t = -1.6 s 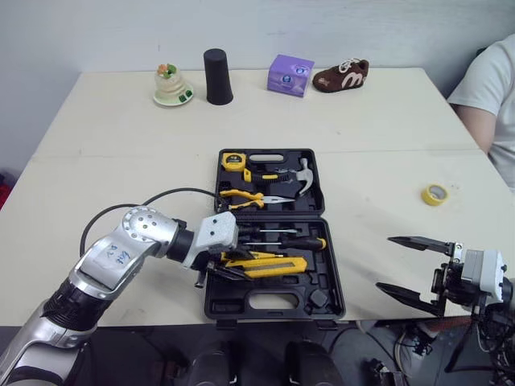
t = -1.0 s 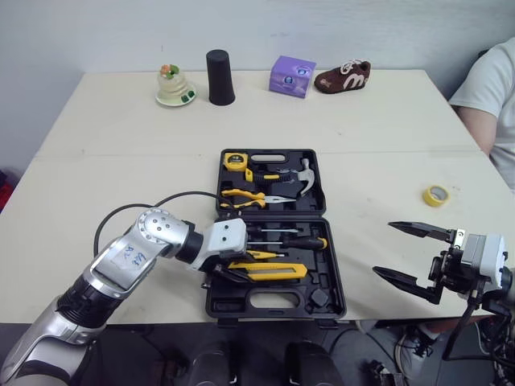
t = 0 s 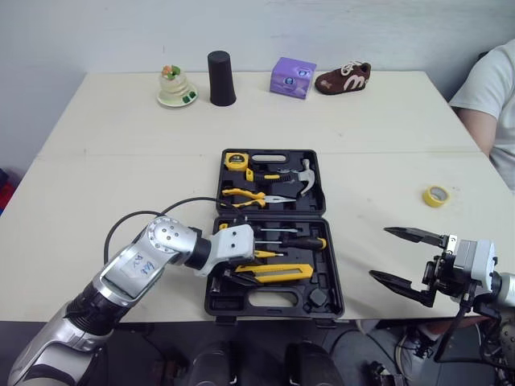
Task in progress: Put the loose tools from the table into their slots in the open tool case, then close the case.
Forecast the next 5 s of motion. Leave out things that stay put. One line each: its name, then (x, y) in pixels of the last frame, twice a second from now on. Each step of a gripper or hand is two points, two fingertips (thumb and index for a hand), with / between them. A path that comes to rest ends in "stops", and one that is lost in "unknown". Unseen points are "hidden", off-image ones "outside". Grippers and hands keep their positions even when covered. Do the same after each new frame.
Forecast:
yellow utility knife: (271, 274) (274, 277) (277, 280) (278, 282) (276, 283) (273, 284) stops
yellow tape roll: (436, 196) (437, 197) (438, 197) (437, 198) (434, 198) (430, 196) (423, 193) (421, 191) (423, 190) stops
left gripper: (263, 263)/(262, 285) (269, 268)/(266, 283) (276, 272)/(270, 281) (278, 276)/(271, 280) (276, 277)/(270, 282) (217, 247)/(224, 260) (102, 209)/(135, 227) (102, 209)/(138, 226) (190, 191)/(214, 221) (227, 191)/(246, 229) (231, 193)/(250, 234)
right gripper: (384, 229)/(369, 273) (383, 230)/(368, 273) (381, 231)/(367, 273) (384, 231)/(369, 273) (392, 230)/(375, 271) (443, 239)/(424, 269) (511, 254)/(492, 266) outside (465, 189)/(438, 211) (431, 178)/(412, 201) (419, 179)/(403, 201)

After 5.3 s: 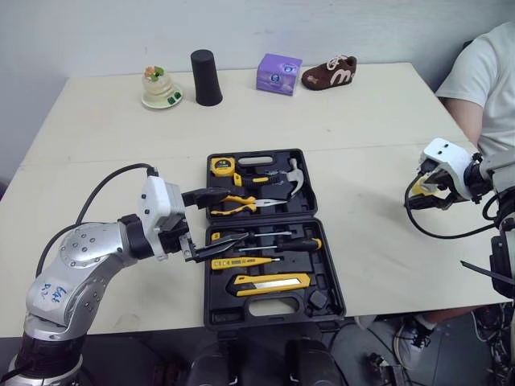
yellow tape roll: (425, 189) (423, 191) (412, 191) (394, 205) (378, 246) (374, 254) (374, 255) (367, 256) (338, 267) (321, 296) (322, 295)
left gripper: (230, 191)/(249, 234) (230, 193)/(248, 236) (225, 193)/(245, 236) (228, 194)/(246, 239) (237, 205)/(250, 252) (240, 212)/(249, 261) (241, 217)/(247, 268) (241, 222)/(245, 274) (240, 227)/(241, 280) (246, 240)/(244, 296) (243, 238)/(243, 293)
right gripper: (420, 181)/(404, 204) (417, 186)/(405, 202) (408, 192)/(404, 198) (396, 203)/(395, 215) (381, 236)/(384, 258) (376, 246)/(380, 267) (374, 252)/(377, 266) (366, 257)/(368, 268) (340, 269)/(342, 282) (324, 298)/(327, 312) (324, 297)/(327, 309)

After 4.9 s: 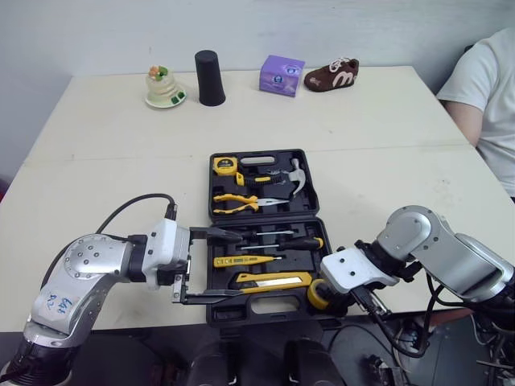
yellow utility knife: (270, 282) (270, 283) (270, 283) (270, 283) (270, 283) (270, 283) (270, 283) (271, 284) (271, 277) (270, 272) (270, 272)
left gripper: (244, 238)/(244, 293) (242, 238)/(242, 292) (240, 239)/(241, 291) (236, 240)/(238, 291) (221, 235)/(227, 282) (187, 207)/(203, 239) (202, 218)/(207, 229) (212, 220)/(212, 223) (213, 216)/(213, 220) (212, 209)/(212, 213) (212, 198)/(212, 203)
right gripper: (325, 297)/(328, 310) (320, 297)/(322, 308) (314, 297)/(316, 306) (310, 297)/(312, 305) (312, 287)/(313, 294) (320, 240)/(321, 245) (320, 223)/(321, 227) (320, 218)/(321, 222) (317, 214)/(318, 218) (311, 203)/(312, 207) (306, 191)/(307, 195)

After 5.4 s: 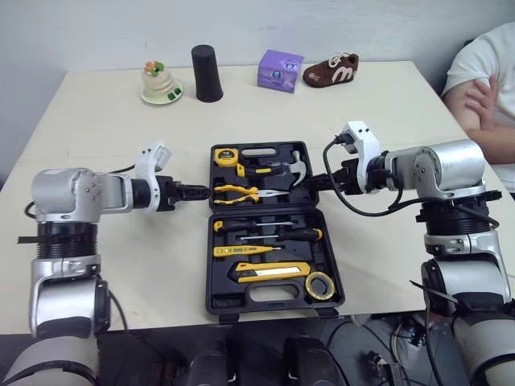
yellow utility knife: (270, 271) (270, 271) (269, 270) (268, 270) (265, 270) (265, 257) (262, 239) (255, 243) hidden hidden hidden
yellow tape roll: (319, 285) (319, 285) (319, 285) (318, 285) (314, 286) (316, 271) (310, 252) (301, 256) hidden hidden hidden
black tool case: (270, 231) (271, 230) (271, 230) (270, 230) (266, 229) (267, 214) (263, 183) (258, 217) (264, 229) (271, 230) (274, 230)
left gripper: (212, 190)/(212, 195) (220, 188)/(220, 193) (226, 187)/(226, 192) (225, 189)/(225, 194) (225, 189)/(225, 194) (224, 183)/(223, 189) (210, 163)/(213, 169) (182, 181)/(194, 198) (172, 184)/(184, 199) (172, 183)/(182, 191) (195, 188)/(200, 195)
right gripper: (302, 181)/(303, 186) (302, 184)/(303, 189) (302, 186)/(303, 191) (300, 184)/(301, 189) (299, 182)/(300, 188) (303, 174)/(303, 180) (312, 152)/(308, 159) (335, 183)/(319, 198) (344, 230)/(335, 241) (345, 269)/(345, 273) (330, 271)/(329, 276)
human hand: (492, 77)/(476, 81) (485, 83)/(469, 91) (481, 89)/(465, 100) (488, 92)/(474, 98) (466, 95)/(450, 103) (468, 94)/(453, 106) (468, 88)/(452, 98) (461, 87)/(448, 99) (465, 93)/(454, 104) (471, 98)/(463, 108) (475, 96)/(467, 103)

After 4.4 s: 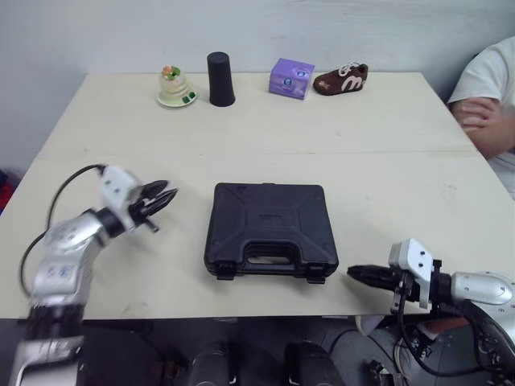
black tool case: (270, 230) (273, 230) (276, 231) (279, 223) (285, 221) (284, 221) (281, 222) (277, 223) (272, 224) (268, 226) (266, 227)
left gripper: (167, 182)/(178, 191) (191, 187)/(196, 194) (214, 193)/(215, 198) (206, 216)/(208, 221) (247, 190)/(248, 196) (294, 188)/(294, 193) (339, 194)/(339, 199) (334, 197)/(334, 202) (329, 199)/(329, 204) (325, 200)/(325, 205) (323, 201)/(323, 205)
right gripper: (348, 269)/(348, 273) (333, 271)/(332, 275) (317, 273)/(317, 278) (322, 241)/(321, 246) (329, 235)/(327, 239) (340, 231)/(338, 235) (351, 225)/(349, 229) (342, 221)/(340, 225) (335, 218)/(333, 222) (330, 218)/(328, 222) (328, 217)/(326, 221)
human hand: (471, 99)/(462, 109) (474, 97)/(466, 104) (478, 95)/(471, 100) (480, 98)/(471, 107) (478, 105)/(468, 115) (477, 108)/(467, 117) (475, 108)/(466, 116) (462, 109)/(453, 118) (455, 110)/(446, 118) (452, 109)/(443, 117) (451, 110)/(441, 118)

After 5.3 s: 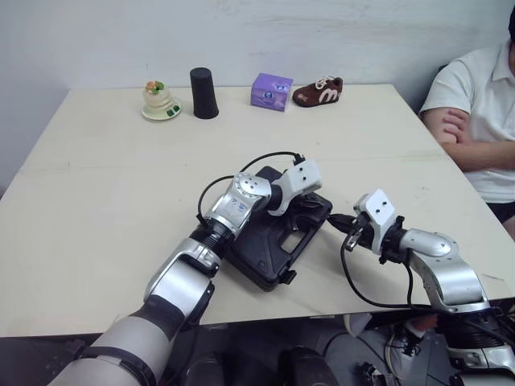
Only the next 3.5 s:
black tool case: (266, 227) (266, 227) (272, 224) (276, 222) (282, 222) (282, 224) (278, 225) (274, 225)
left gripper: (323, 202)/(323, 206) (323, 203)/(323, 207) (322, 203)/(322, 207) (283, 223)/(284, 231) (285, 250)/(284, 255) stops
right gripper: (329, 216)/(327, 220) (328, 223)/(327, 227) (340, 228)/(338, 232) (335, 253)/(334, 258) (311, 283)/(311, 290) (298, 278)/(298, 283) (295, 276)/(294, 281) (294, 274)/(293, 279)
human hand: (452, 110)/(443, 118) (452, 109)/(443, 117) (468, 99)/(458, 106) (478, 97)/(468, 105) (484, 102)/(475, 111) (484, 106)/(474, 114) (477, 107)/(467, 115) (469, 105)/(459, 113)

